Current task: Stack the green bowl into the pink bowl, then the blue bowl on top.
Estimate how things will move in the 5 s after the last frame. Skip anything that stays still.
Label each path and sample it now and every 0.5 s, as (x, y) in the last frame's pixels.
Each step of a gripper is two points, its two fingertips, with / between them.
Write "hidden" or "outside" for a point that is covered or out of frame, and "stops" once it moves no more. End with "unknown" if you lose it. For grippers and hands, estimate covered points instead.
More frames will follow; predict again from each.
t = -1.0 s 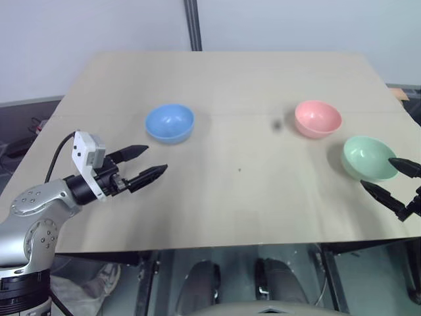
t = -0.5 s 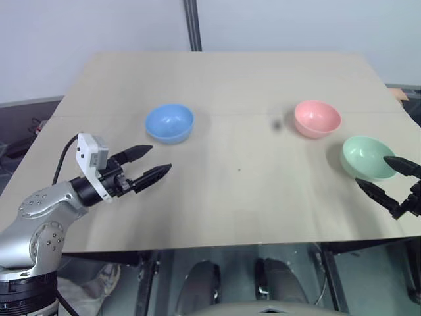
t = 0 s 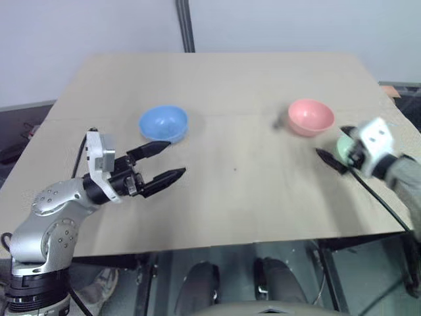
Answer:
pink bowl: (316, 118) (317, 117) (320, 110) (263, 155) stops
green bowl: (366, 157) (366, 157) (366, 157) (366, 157) (366, 157) (366, 157) (346, 132) (260, 148) stops
blue bowl: (166, 123) (166, 123) (166, 123) (166, 123) (166, 123) (166, 123) (166, 123) (166, 123) (166, 123) (155, 116) (193, 107)
left gripper: (171, 142)/(186, 169) (171, 146)/(187, 174) (170, 148)/(185, 176) (164, 140)/(181, 165) (176, 138)/(189, 165) (184, 137)/(195, 163) (183, 138)/(195, 162) (172, 134)/(189, 155) (153, 124)/(174, 142) (150, 121)/(158, 134) (197, 123)/(204, 132)
right gripper: (339, 128)/(315, 149) (317, 121)/(302, 136) (307, 124)/(301, 129) (257, 172)/(254, 182) (296, 128)/(280, 159) (349, 153)/(335, 162) (327, 141)/(318, 144) (247, 155)/(241, 165) (262, 127)/(247, 155) (272, 122)/(252, 151) (284, 120)/(262, 147)

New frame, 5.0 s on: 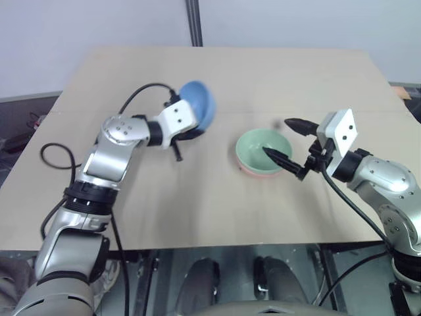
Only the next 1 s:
blue bowl: (193, 107) (266, 132) (257, 146)
left gripper: (197, 123)/(204, 132) (262, 143)/(264, 156) (214, 115)/(226, 143)
right gripper: (284, 120)/(262, 147) (323, 122)/(293, 145) (322, 137)/(297, 161)

